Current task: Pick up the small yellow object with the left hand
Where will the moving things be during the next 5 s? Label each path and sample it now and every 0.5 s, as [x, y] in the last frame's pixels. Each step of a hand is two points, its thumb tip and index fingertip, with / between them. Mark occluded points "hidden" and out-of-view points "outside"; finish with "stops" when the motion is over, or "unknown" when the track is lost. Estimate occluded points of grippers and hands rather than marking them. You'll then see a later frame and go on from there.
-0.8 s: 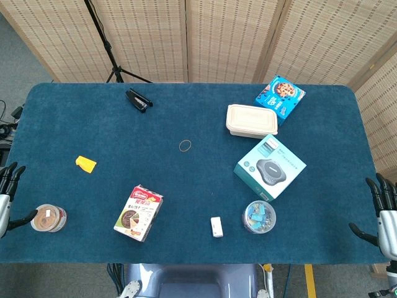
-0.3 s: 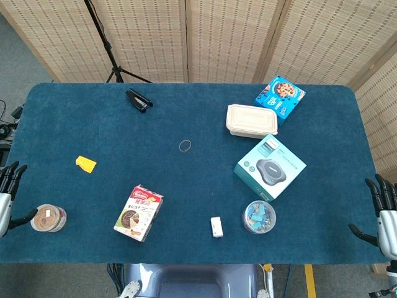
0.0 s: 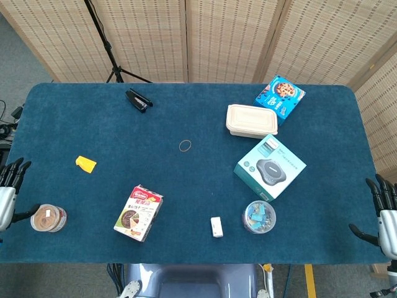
left hand: [39, 205]/[30, 163] [53, 187]/[47, 148] [66, 176]/[64, 140] [72, 172]/[71, 138] [75, 169]/[74, 136] [78, 166]/[78, 135] [81, 165]/[82, 139] [80, 165]/[81, 155] [80, 162]/[82, 157] [79, 162]/[81, 159] [83, 160]/[85, 158]
right hand: [350, 225]/[367, 179] [347, 225]/[362, 179] [346, 225]/[359, 179] stops

